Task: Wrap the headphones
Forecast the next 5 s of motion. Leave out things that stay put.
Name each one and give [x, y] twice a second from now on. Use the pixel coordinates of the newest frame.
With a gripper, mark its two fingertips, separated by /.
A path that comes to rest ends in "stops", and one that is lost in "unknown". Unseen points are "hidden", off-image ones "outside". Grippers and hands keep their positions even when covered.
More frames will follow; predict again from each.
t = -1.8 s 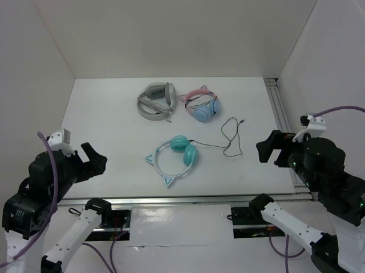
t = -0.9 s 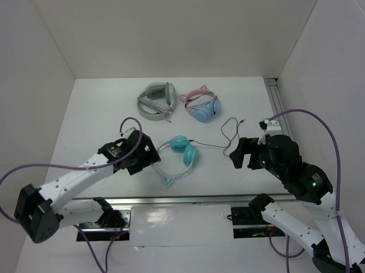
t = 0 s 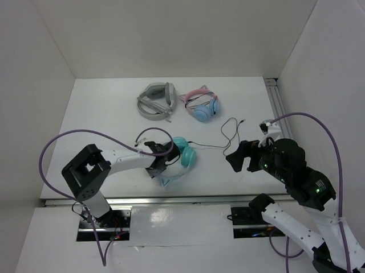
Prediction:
teal cat-ear headphones: [172, 159] [164, 153] [140, 135] [125, 126] [124, 128] [124, 128] [121, 127] [120, 128] [130, 135] [166, 161] [181, 182]
black headphone cable: [225, 139] [220, 140] [210, 142] [204, 144] [203, 145] [202, 146] [201, 145] [200, 145] [203, 145] [213, 149] [216, 159]
robot's left gripper: [154, 174]/[157, 171] [140, 161]/[140, 161] [102, 129]/[103, 129] [97, 129]/[97, 129] [94, 130]/[94, 129] [95, 130]/[95, 129] [92, 128]/[92, 128] [90, 130]/[91, 130] [90, 136]/[91, 136] [147, 149]/[147, 149] [163, 162]/[164, 162]
robot's right gripper: [227, 156]/[245, 152] [218, 159]/[233, 152] [189, 149]/[202, 140] [164, 161]/[175, 147] [163, 167]/[172, 150] [168, 160]/[181, 144] [179, 146]/[185, 140] [175, 140]/[175, 140] [189, 147]/[189, 147] [205, 130]/[205, 130] [198, 138]/[198, 138]

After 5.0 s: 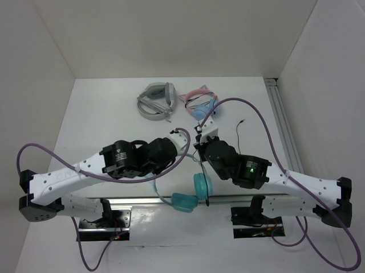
teal cat-ear headphones: [181, 182] [175, 181] [169, 181] [165, 181] [165, 164] [155, 139] [138, 116] [130, 116] [142, 130] [156, 163] [163, 176]
black headphone cable: [216, 159] [212, 160] [206, 162] [200, 164] [197, 156] [181, 149] [160, 145] [150, 149] [147, 158] [165, 172] [179, 176]
robot's left gripper: [163, 162]/[164, 162] [161, 162]/[161, 162] [154, 159]/[154, 159] [154, 157]/[154, 157] [142, 144]/[142, 144] [125, 130]/[125, 130] [111, 124]/[111, 124] [104, 130]/[104, 130] [114, 135]/[114, 135] [134, 153]/[134, 153] [142, 161]/[142, 161]
robot's right gripper: [198, 138]/[198, 138] [188, 147]/[188, 147] [179, 150]/[179, 150] [166, 163]/[167, 159] [162, 169]/[164, 165] [159, 176]/[159, 176] [157, 202]/[157, 202] [154, 210]/[154, 210] [153, 202]/[153, 202] [175, 171]/[175, 171] [192, 144]/[192, 144]

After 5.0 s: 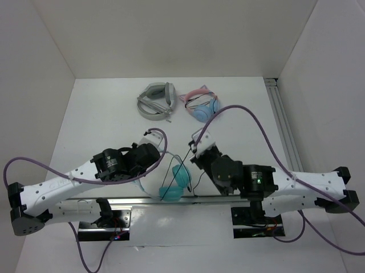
teal cat-ear headphones: [164, 176] [166, 180] [165, 182] [160, 178] [155, 157] [152, 136] [149, 131] [145, 133] [146, 138] [151, 147] [158, 174]
black headphone cable: [180, 176] [180, 174] [175, 175] [170, 173] [163, 153] [159, 134] [156, 131] [154, 133] [152, 142] [157, 150] [165, 176]
robot's left gripper: [142, 162]/[142, 162] [151, 165]/[151, 165] [146, 164]/[146, 164] [141, 160]/[141, 160] [130, 146]/[131, 146] [126, 136]/[126, 136] [122, 134]/[122, 134] [121, 135]/[121, 135] [111, 140]/[111, 140] [127, 145]/[127, 145] [139, 163]/[139, 163]
robot's right gripper: [193, 140]/[193, 140] [188, 125]/[188, 125] [191, 133]/[191, 133] [178, 150]/[179, 149] [171, 163]/[171, 163] [165, 177]/[165, 177] [164, 182]/[165, 181] [162, 186]/[162, 186] [151, 206]/[151, 206] [149, 204]/[149, 204] [161, 204]/[161, 204]

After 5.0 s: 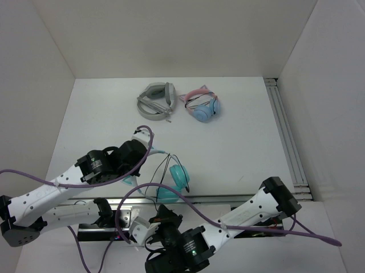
teal cat-ear headphones: [159, 176] [159, 177] [163, 174] [163, 177] [164, 178] [165, 177] [167, 175] [164, 181] [162, 177] [155, 149] [146, 133]
black headphone cable: [166, 177] [168, 177] [172, 174] [171, 179] [171, 182] [172, 182] [174, 180] [169, 182] [167, 178] [162, 148] [150, 131]
robot's left gripper: [139, 163]/[139, 163] [140, 165]/[140, 165] [144, 161]/[144, 161] [144, 165]/[144, 165] [148, 165]/[148, 165] [148, 166]/[148, 166] [149, 161]/[149, 161] [145, 167]/[145, 167] [143, 163]/[143, 163] [138, 142]/[138, 142] [118, 131]/[118, 131]
robot's right gripper: [161, 204]/[161, 204] [172, 181]/[172, 181] [169, 160]/[169, 160] [171, 160]/[171, 160] [178, 154]/[179, 153] [182, 152]/[183, 151] [186, 147]/[190, 141] [196, 138]/[203, 131] [197, 126]/[213, 117] [202, 125]/[219, 118] [202, 128]/[218, 122]

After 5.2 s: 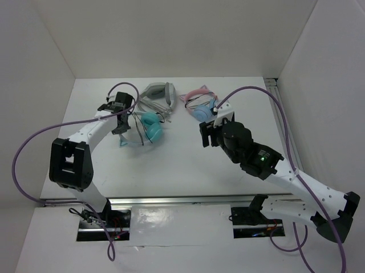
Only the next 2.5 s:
teal cat-ear headphones: [141, 129] [148, 133] [153, 135] [152, 139] stops
black headphone cable: [144, 126] [150, 130] [157, 132] [154, 134] stops
robot's left gripper: [119, 132]/[119, 132] [127, 138]/[127, 138] [134, 139]/[134, 139] [123, 144]/[139, 143] [118, 131]/[139, 128] [82, 150]/[105, 147]
robot's right gripper: [201, 130]/[217, 123] [200, 131]/[216, 124] [200, 131]/[216, 124] [199, 132]/[218, 124] [202, 129]/[223, 123] [227, 143]/[246, 138]

